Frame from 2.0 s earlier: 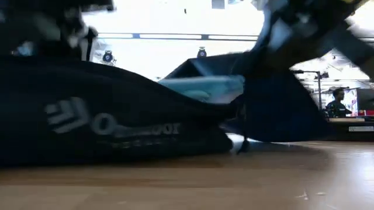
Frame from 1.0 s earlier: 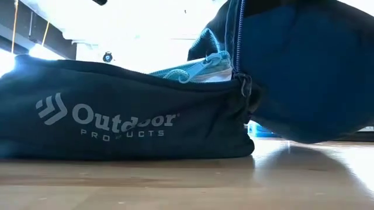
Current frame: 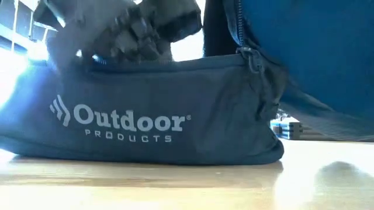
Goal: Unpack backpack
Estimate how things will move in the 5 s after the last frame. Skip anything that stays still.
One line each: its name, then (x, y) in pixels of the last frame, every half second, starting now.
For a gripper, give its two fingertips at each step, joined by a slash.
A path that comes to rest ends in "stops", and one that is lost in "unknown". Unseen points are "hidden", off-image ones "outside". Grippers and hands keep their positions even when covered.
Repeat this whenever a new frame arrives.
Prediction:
navy Outdoor Products bag: (169, 98) (169, 97) (169, 96) (162, 98) (137, 102) (110, 107) (104, 107) stops
black pill organizer with white label: (333, 131) (333, 131) (333, 131) (333, 131) (333, 131) (333, 131) (333, 131) (333, 131) (334, 131) (328, 133) (304, 139)
robot's left gripper: (204, 131)/(204, 131) (124, 41)/(124, 41) (83, 128)/(83, 128) (114, 75)/(114, 75) (74, 112)/(74, 112) (92, 99)/(92, 99) (91, 96)/(91, 96) (107, 63)/(107, 63) (146, 25)/(146, 25) (196, 60)/(196, 60) (216, 109)/(216, 109)
robot's right gripper: outside outside outside (219, 20)/(219, 20) (193, 73)/(193, 73) (177, 80)/(177, 79) (216, 38)/(217, 41) (296, 82)/(298, 81) (329, 119)/(329, 119) (336, 136)/(336, 136) (272, 129)/(272, 129)

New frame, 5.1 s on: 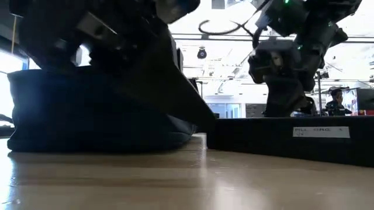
navy Outdoor Products bag: (104, 107) (104, 107) (111, 111) (114, 112) (113, 112) (112, 111) (112, 111) (119, 112) (130, 114) stops
black pill organizer with white label: (298, 140) (291, 141) (291, 142) (294, 133) (299, 112) (278, 74) (163, 19) (130, 82) (137, 106) hidden hidden
robot's left gripper: (217, 119)/(217, 119) (216, 126)/(216, 126) (224, 153)/(224, 153) (227, 151)/(227, 151) (229, 145)/(229, 145) outside outside stops
robot's right gripper: (266, 126)/(266, 126) (303, 123)/(305, 127) (310, 116)/(320, 151) (272, 108)/(281, 150) (261, 115)/(268, 138) (255, 46)/(256, 67) outside/(122, 1) (133, 99)/(133, 89) (148, 109)/(149, 100) (143, 106)/(149, 93) (142, 99)/(148, 90)

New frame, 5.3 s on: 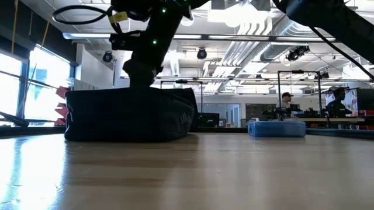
navy Outdoor Products bag: (131, 114) (134, 115) (147, 116) (130, 113) (107, 107) (103, 104) (123, 109) stops
translucent blue plastic case: (276, 129) (276, 129) (276, 129) (276, 129) (276, 129) (276, 129) (276, 129) (276, 129) (276, 129) (278, 130) (290, 134)
robot's left gripper: outside outside outside outside outside outside outside outside outside (177, 22)/(177, 22) (243, 23)/(243, 23)
robot's right gripper: (131, 100)/(136, 93) (135, 105)/(139, 104) (147, 103)/(149, 102) (132, 105)/(134, 104) (101, 73)/(105, 74) (120, 104)/(124, 103) (121, 87)/(125, 86) (217, 81)/(215, 79) (271, 101)/(274, 99) (281, 126)/(283, 126) (316, 92)/(317, 93)

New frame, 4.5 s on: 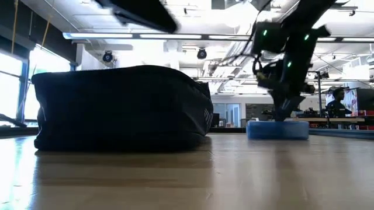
translucent blue plastic case: (278, 130) (290, 134) (286, 134) (285, 122) (284, 135) (282, 134) (276, 133) (278, 113) (255, 19) (148, 27) (119, 69)
robot's left gripper: (177, 22)/(177, 22) (243, 23)/(243, 23) (245, 118)/(245, 118) (239, 123)/(239, 123) (235, 127)/(235, 127) (236, 122)/(236, 122) (234, 151)/(234, 151) (235, 138)/(235, 138) outside outside outside
robot's right gripper: (281, 126)/(283, 126) (316, 92)/(317, 93) (335, 142)/(347, 149) (329, 110)/(347, 133) (330, 112)/(351, 134) (304, 118)/(328, 144) (275, 116)/(294, 147) (283, 101)/(292, 124) (257, 8)/(258, 30) (150, 5)/(153, 25) (142, 59)/(144, 78)

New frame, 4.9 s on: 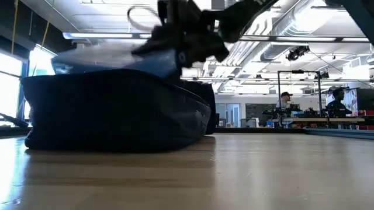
navy Outdoor Products bag: (118, 111) (128, 110) (132, 110) (132, 110) (192, 113) (199, 114) (202, 115) (201, 115) (209, 112) (248, 105) (257, 97)
translucent blue plastic case: (117, 68) (129, 73) (124, 80) (124, 80) (193, 86) (199, 91) (199, 92) (195, 94) (196, 98) hidden hidden
robot's left gripper: outside outside outside (103, 65)/(103, 65) (162, 85)/(162, 85) (165, 73)/(165, 73) (154, 86)/(154, 86) (137, 103)/(137, 103) (104, 92)/(104, 92) (94, 62)/(94, 62) (114, 110)/(114, 110)
robot's right gripper: (133, 56)/(135, 74) (157, 60)/(164, 95) (178, 55)/(189, 80) (161, 18)/(170, 47) outside (196, 25)/(211, 41) (194, 91)/(211, 93) (195, 92)/(212, 92) (257, 98)/(257, 98) (267, 6)/(249, 42) (273, 76)/(281, 72)

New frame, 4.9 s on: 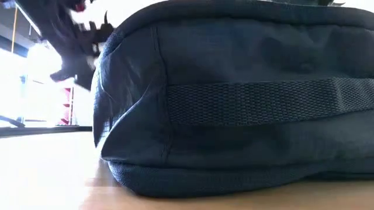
navy Outdoor Products bag: (257, 97) (257, 97) (257, 97) (257, 97) (257, 97) (247, 98) (222, 105) (196, 115) (196, 115) (208, 115) (206, 112)
robot's left gripper: (113, 98)/(113, 98) (148, 113)/(148, 113) (162, 94)/(162, 94) (151, 14)/(151, 14) outside (143, 75)/(143, 75) (135, 87)/(135, 87) (122, 56)/(122, 56) (129, 86)/(116, 98) (142, 113)/(133, 123) (138, 102)/(138, 102)
robot's right gripper: (269, 62)/(278, 60) (242, 118)/(243, 118) (201, 82)/(201, 82) (212, 22)/(212, 22) outside outside (271, 115)/(271, 115) (275, 6)/(275, 6) (194, 31)/(194, 31) (188, 68)/(188, 68) (175, 78)/(175, 78)

